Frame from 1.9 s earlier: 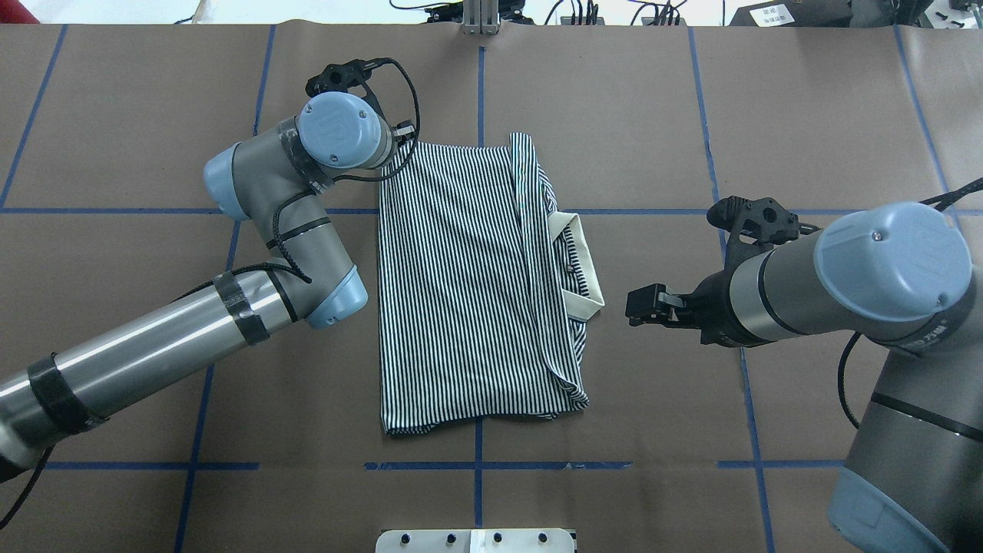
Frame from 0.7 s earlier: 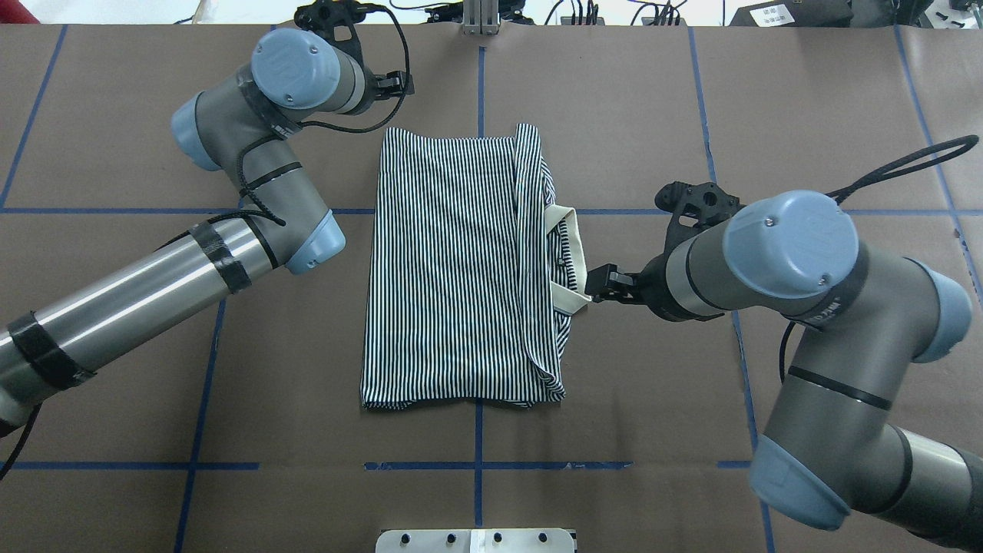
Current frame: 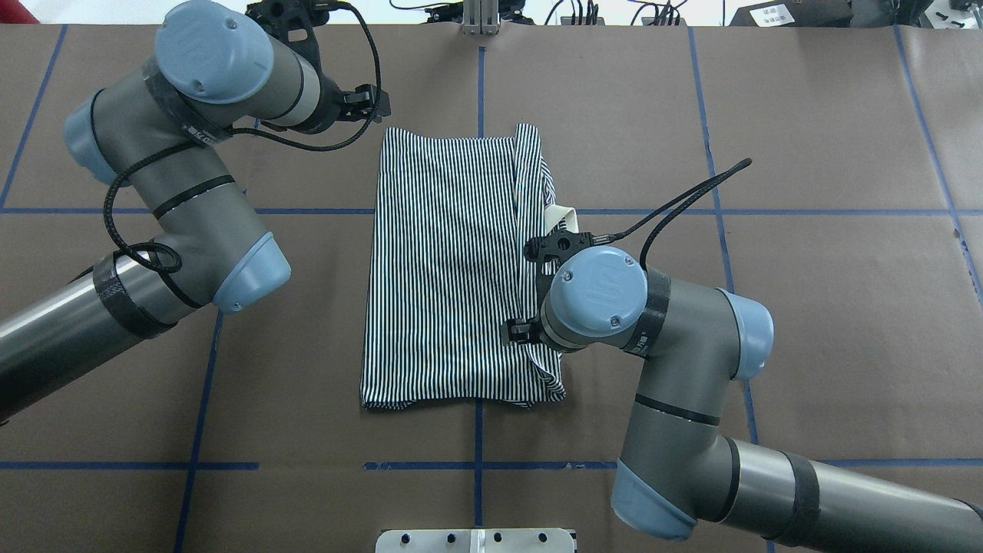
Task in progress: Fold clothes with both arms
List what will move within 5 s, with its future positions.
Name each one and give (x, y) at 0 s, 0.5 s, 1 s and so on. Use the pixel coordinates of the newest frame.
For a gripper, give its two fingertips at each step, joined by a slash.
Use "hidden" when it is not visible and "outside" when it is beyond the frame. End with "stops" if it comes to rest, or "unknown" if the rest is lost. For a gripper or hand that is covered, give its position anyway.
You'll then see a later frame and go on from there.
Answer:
robot's left gripper: (316, 124)/(376, 116) (312, 130)/(371, 122) (312, 130)/(371, 122) (314, 131)/(373, 122) (312, 132)/(372, 124) (307, 136)/(366, 128) stops
robot's right gripper: (525, 339)/(583, 332) (523, 368)/(579, 357) (539, 367)/(593, 354) (592, 368)/(647, 352) (584, 347)/(642, 331) (522, 323)/(573, 308) (524, 323)/(574, 308) (521, 318)/(571, 303) (523, 312)/(573, 298) (538, 305)/(588, 290) (588, 304)/(640, 287)

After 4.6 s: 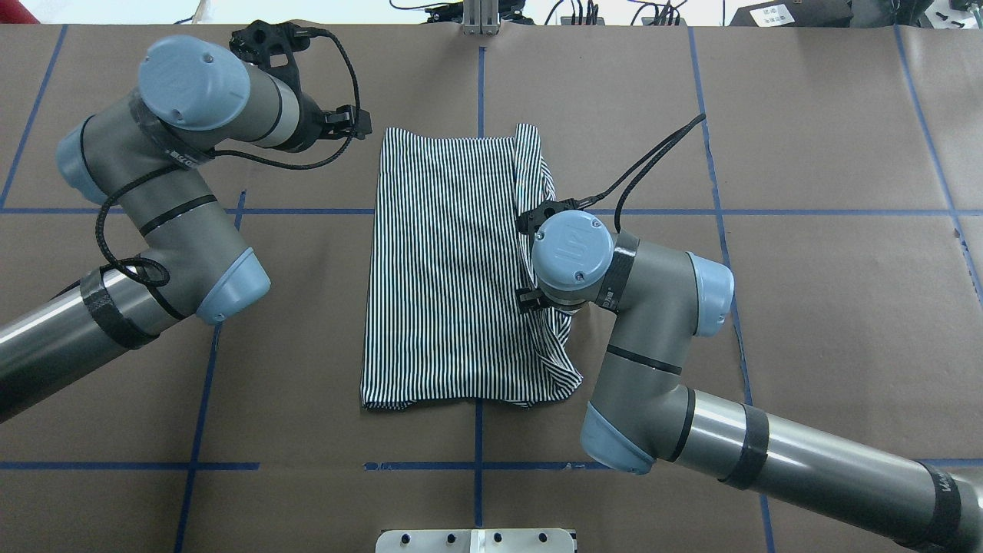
robot's right gripper: (542, 304)/(593, 289) (604, 303)/(656, 286) (594, 283)/(650, 264) (545, 310)/(599, 289) (537, 335)/(589, 312) (532, 336)/(583, 314) (538, 336)/(589, 314) (536, 334)/(588, 311) (530, 338)/(581, 315) (535, 342)/(586, 319) (548, 332)/(599, 310)

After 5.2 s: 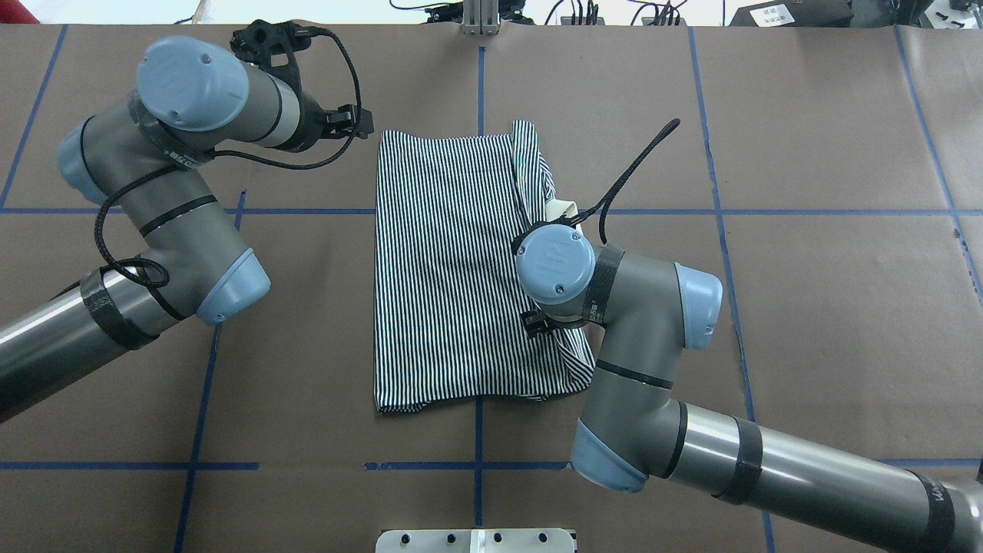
striped shirt: (475, 270) (478, 270) (494, 268) (508, 267) stops
robot's left gripper: (307, 140)/(363, 132) (307, 140)/(364, 133) (308, 141)/(364, 133) (306, 142)/(362, 134) (309, 140)/(365, 132) (310, 142)/(366, 135) (314, 136)/(371, 128) (318, 127)/(376, 118) (319, 124)/(377, 114) stops
robot's right gripper: (552, 328)/(603, 306) (561, 324)/(612, 303) (607, 296)/(658, 274) (694, 248)/(746, 221) (620, 182)/(673, 156) (538, 159)/(588, 136) (517, 185)/(565, 162) (523, 211)/(569, 187) (541, 205)/(587, 181) (566, 185)/(612, 160) (633, 138)/(679, 112)

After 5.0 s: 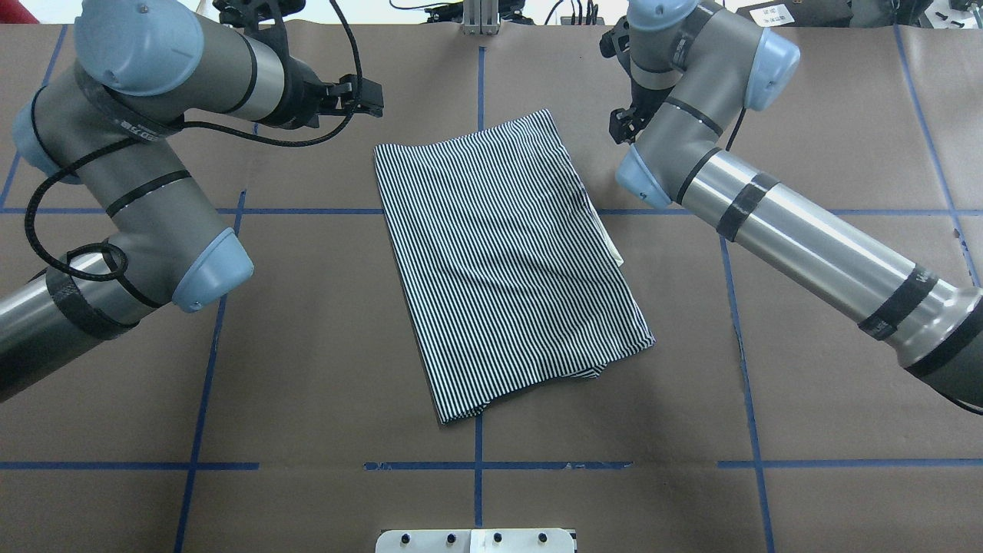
robot's left gripper: (320, 119)/(377, 109) (335, 149)/(392, 132) (384, 265)/(438, 239) (407, 354)/(458, 323) (421, 401)/(470, 367) (431, 413)/(476, 381) (435, 413)/(475, 384) (438, 417)/(475, 390) (444, 414)/(470, 395) (457, 405)/(458, 404) (438, 409)/(440, 408)
robot's right gripper: (632, 136)/(679, 110) (616, 112)/(665, 89) (649, 142)/(703, 124) (653, 152)/(711, 138) (652, 152)/(709, 138) (653, 149)/(711, 136) (654, 148)/(712, 135) (654, 148)/(712, 135) (656, 149)/(714, 136) (657, 150)/(715, 137) (655, 169)/(715, 160)

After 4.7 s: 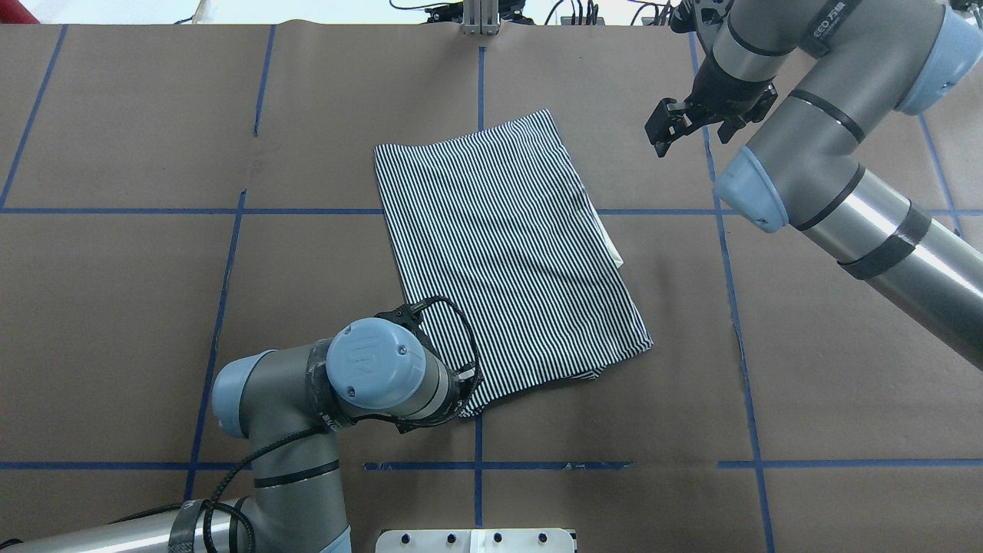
striped shirt: (507, 266) (499, 274) (493, 280) (492, 281) (491, 281) (490, 281) (489, 282) (488, 283) (487, 284) (485, 302) (481, 329)
robot's left gripper: (453, 406)/(454, 405) (426, 413)/(428, 412) (420, 414)/(422, 414) (418, 416)/(420, 415) (423, 416)/(424, 415) (424, 415)/(426, 415) (426, 416)/(428, 415) (426, 416)/(428, 415) (425, 416)/(427, 416) (424, 422)/(425, 421) (408, 465)/(410, 464)
robot's right gripper: (660, 154)/(718, 141) (633, 194)/(694, 195) (578, 272)/(635, 295) (552, 311)/(603, 345) (541, 345)/(589, 380) (544, 354)/(592, 389) (551, 358)/(593, 388) (562, 365)/(581, 379) (564, 362)/(566, 363) (553, 369)/(555, 371) (532, 425)/(535, 427)

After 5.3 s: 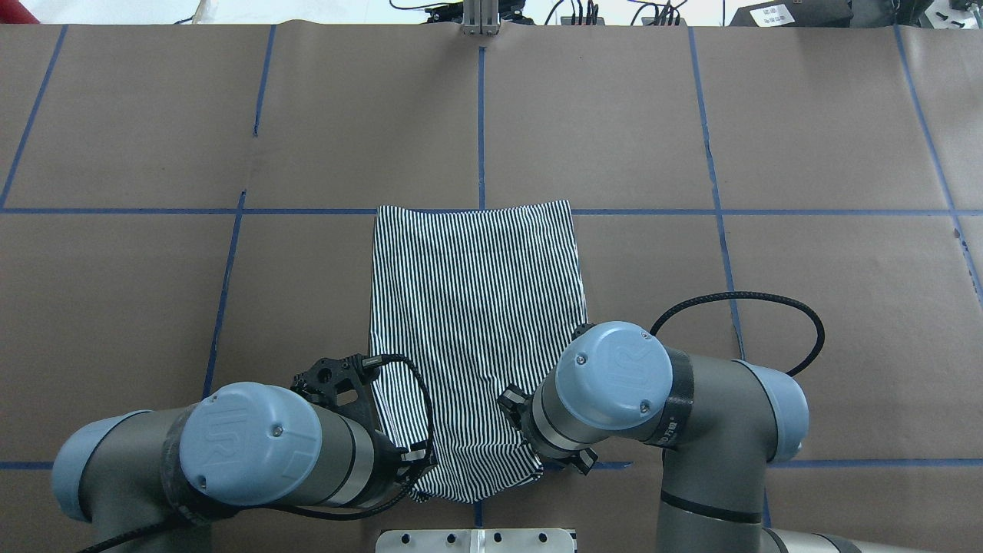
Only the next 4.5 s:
striped shirt: (479, 346) (478, 321) (479, 301) (479, 276) (485, 264) stops
robot's left gripper: (407, 475)/(409, 474) (402, 399)/(403, 398) (398, 350)/(400, 350) (388, 219)/(391, 217) (313, 146)/(350, 133) (303, 160)/(354, 144) (356, 204)/(401, 189) (385, 225)/(409, 217) (397, 223)/(402, 222) (393, 213)/(394, 213)
robot's right gripper: (530, 437)/(533, 440) (542, 376)/(545, 378) (528, 319)/(531, 321) (525, 224)/(527, 226) (550, 151)/(580, 170) (553, 124)/(602, 147) (593, 99)/(650, 111) (604, 94)/(661, 106) stops

